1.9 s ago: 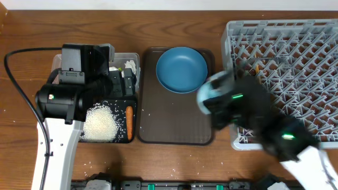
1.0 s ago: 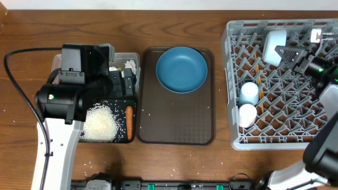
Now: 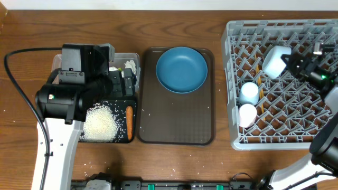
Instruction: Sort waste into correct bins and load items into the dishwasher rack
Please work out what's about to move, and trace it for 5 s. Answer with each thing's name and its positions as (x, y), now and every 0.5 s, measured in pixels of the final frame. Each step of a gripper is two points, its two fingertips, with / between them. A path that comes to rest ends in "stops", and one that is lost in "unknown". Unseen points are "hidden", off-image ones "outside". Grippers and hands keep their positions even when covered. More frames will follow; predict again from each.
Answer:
light blue bowl: (276, 62) (280, 80) stops
dark blue plate: (182, 70) (182, 70) (182, 70) (182, 70) (182, 70) (182, 70) (182, 70) (182, 70) (182, 70) (182, 71) (188, 77)
robot's right gripper: (285, 57)/(285, 57) (303, 60)/(300, 73) (303, 56)/(310, 70) (273, 65)/(289, 71) (277, 77)/(299, 85) (266, 60)/(295, 65) (193, 72)/(218, 62) (168, 99)/(187, 85) (167, 99)/(184, 84) (171, 98)/(179, 92) (175, 95)/(175, 95)

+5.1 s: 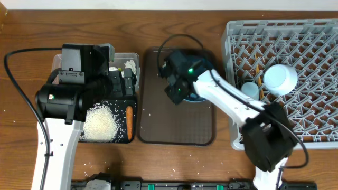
dark blue plate: (190, 78) (226, 44) (248, 34) (262, 40) (276, 47) stops
robot's right gripper: (174, 93)/(174, 93) (219, 35)/(219, 35) (260, 32)/(260, 32) (282, 39)/(283, 41) (303, 45)/(309, 57) (322, 38)/(329, 48) (282, 44)/(282, 44) (290, 57)/(290, 57) (287, 70)/(287, 70) (287, 62)/(287, 62) (284, 63)/(285, 64)

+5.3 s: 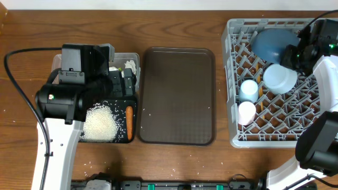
robot's right gripper: (285, 60)/(286, 61) (281, 64)/(287, 67) (291, 74)/(309, 86) (280, 80)/(291, 87) (277, 78)/(284, 82) (274, 81)/(279, 85) (270, 78)/(277, 82) (269, 66)/(284, 70) (243, 72)/(270, 69) (244, 72)/(272, 69) (245, 72)/(273, 69)

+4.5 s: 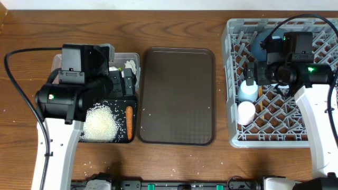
robot's right gripper: (244, 72)/(272, 69) (245, 72)/(273, 69) (267, 77)/(305, 71) (286, 127)/(336, 116) (283, 166)/(330, 156) (280, 186)/(325, 177) (272, 145)/(315, 137) (250, 112)/(284, 105) (242, 110)/(271, 107) stops

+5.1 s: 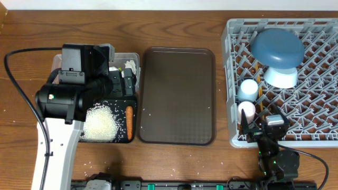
robot's left gripper: (107, 82)/(135, 79) (107, 82)/(135, 79) (104, 88)/(132, 86) (90, 132)/(122, 137) (101, 133)/(129, 137) (109, 103)/(135, 111) (112, 107)/(137, 112) (109, 106)/(135, 112) stops

